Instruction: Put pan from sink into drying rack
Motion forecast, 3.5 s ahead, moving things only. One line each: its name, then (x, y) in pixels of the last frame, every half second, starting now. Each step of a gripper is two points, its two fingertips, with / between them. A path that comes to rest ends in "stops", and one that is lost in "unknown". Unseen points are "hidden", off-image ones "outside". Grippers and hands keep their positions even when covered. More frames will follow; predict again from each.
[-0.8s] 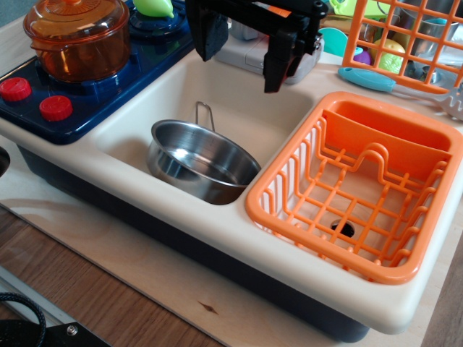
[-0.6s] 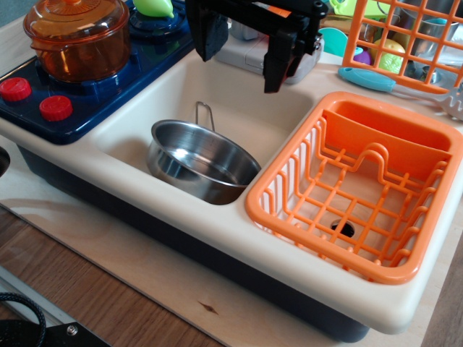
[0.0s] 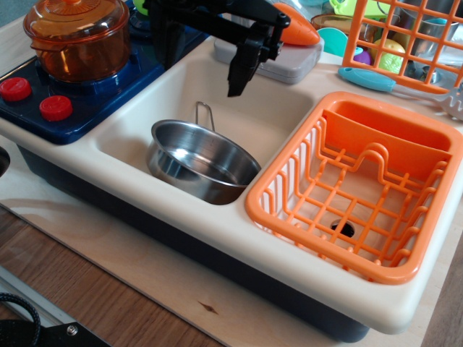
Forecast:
small steel pan: (203, 163) (203, 163) (203, 163) (204, 161) (205, 144) (225, 136) (307, 179) (357, 194)
black robot gripper: (167, 69)/(234, 96) (126, 101)/(196, 125) (118, 142)/(187, 159) (137, 162)/(174, 166) (140, 135)/(162, 135) (153, 124)/(172, 121) (214, 176)/(237, 172) (272, 199)/(293, 199)

